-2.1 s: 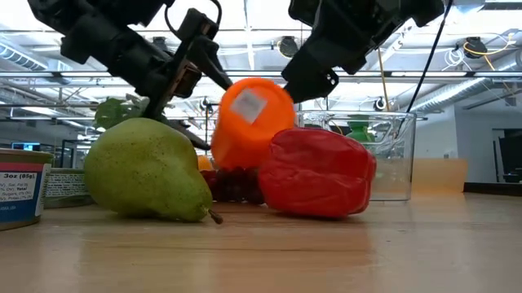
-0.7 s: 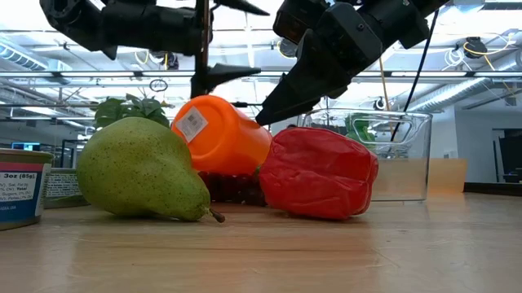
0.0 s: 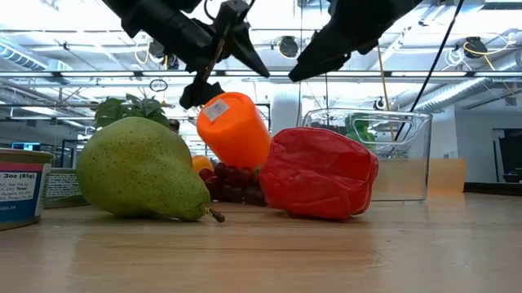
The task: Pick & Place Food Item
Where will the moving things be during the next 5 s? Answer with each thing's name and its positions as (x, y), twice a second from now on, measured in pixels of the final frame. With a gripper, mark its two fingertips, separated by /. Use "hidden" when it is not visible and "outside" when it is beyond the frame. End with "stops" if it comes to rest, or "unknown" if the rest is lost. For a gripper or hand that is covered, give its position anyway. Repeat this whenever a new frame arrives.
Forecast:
orange plastic bottle: (237, 134) (239, 134) (230, 139) (219, 142) (198, 150) (189, 157) (188, 158) (188, 158) (204, 169) (217, 169) (208, 100)
clear plastic bin: (366, 155) (366, 155) (358, 155) (338, 155) (338, 155) (338, 155) (338, 155) (338, 155) (338, 155) (343, 156) (343, 156)
robot's left gripper: (245, 109)/(267, 75) (255, 97)/(270, 57) (264, 75)/(268, 22) (261, 77)/(266, 24) (252, 35)/outside (238, 26)/outside (175, 120)/(199, 83) (178, 148)/(207, 129) (176, 175)/(208, 166) (186, 184)/(213, 178) (202, 117)/(212, 104)
robot's right gripper: (294, 66)/(288, 80) (254, 108)/(257, 101) (234, 147)/(238, 127) (233, 148)/(237, 131) (227, 139)/(239, 120) (216, 108)/(231, 92) (257, 67)/(268, 59) (275, 51)/(285, 47) stops

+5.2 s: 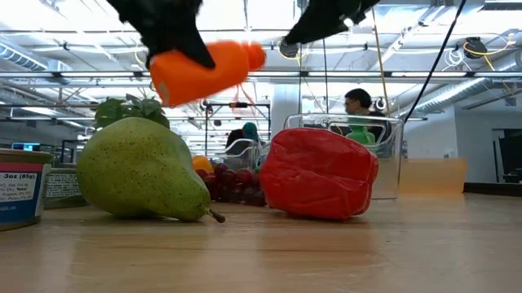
orange plastic bottle: (205, 72) (232, 20) (251, 24) (253, 24) (257, 26) (292, 47) (383, 94) (400, 135) (409, 155) stops
robot's left gripper: (205, 78)/(213, 65) (235, 30)/(239, 14) (254, 31)/(256, 10) (257, 30)/(258, 9) (256, 29)/outside outside outside stops
robot's right gripper: (288, 47)/(302, 46) (292, 23)/(302, 45) outside outside outside (307, 4)/(312, 19) (378, 56)/(395, 55) (393, 98)/(409, 98) (399, 123)/(418, 123) (396, 122)/(420, 120) (397, 106)/(420, 104)

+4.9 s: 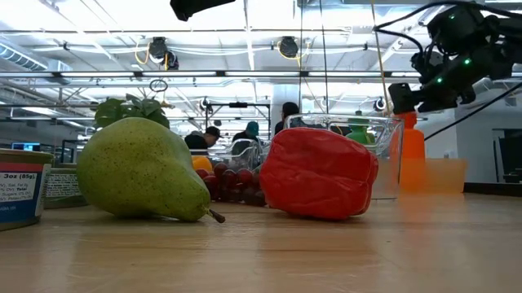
clear plastic bin: (343, 156) (343, 156) (343, 156) (343, 156) (343, 156) (343, 156) (343, 156) (343, 156) (343, 156) (343, 156) (332, 157)
robot's right gripper: (396, 109)/(420, 107) (382, 74)/(395, 77) (423, 116)/(423, 116) (463, 159)/(463, 159) (459, 170)/(459, 170) (449, 167)/(449, 167) (450, 162)/(450, 162) (449, 156)/(449, 156) (431, 171)/(431, 171) (427, 150)/(427, 150) (394, 147)/(394, 147)

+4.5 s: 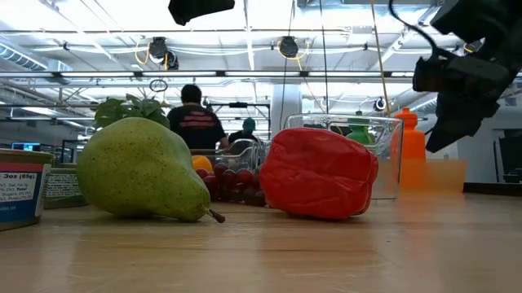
orange plastic bottle: (408, 153) (408, 153) (408, 153) (407, 153) (406, 155) (399, 172) stops
red bell pepper: (318, 173) (318, 173) (318, 173) (318, 173) (315, 173) (298, 171) (296, 171) (279, 171) (269, 169) (265, 171) (261, 173)
clear plastic bin: (343, 156) (332, 157) stops
robot's left gripper: (234, 3)/outside (234, 2)/outside (234, 2)/outside (231, 13)/outside (229, 11)/outside stops
robot's right gripper: (427, 150)/(427, 150) (394, 147)/(394, 147) (399, 116)/(399, 116) outside outside/(342, 38) (339, 146)/(337, 151) (315, 162)/(326, 166) (305, 206)/(311, 196) (289, 184)/(295, 184) (278, 163)/(289, 174) (262, 159)/(276, 172)

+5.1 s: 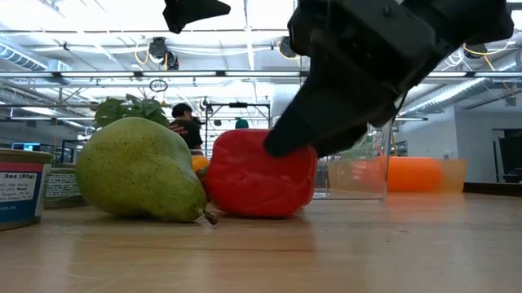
red bell pepper: (260, 173) (263, 173) (277, 13) (279, 2) hidden hidden hidden hidden hidden hidden hidden
robot's left gripper: (230, 8)/outside (231, 4)/outside outside outside outside outside outside outside outside outside outside
robot's right gripper: (262, 158)/(276, 171) (262, 159)/(274, 169) outside/(280, 36) outside outside outside outside outside outside outside outside

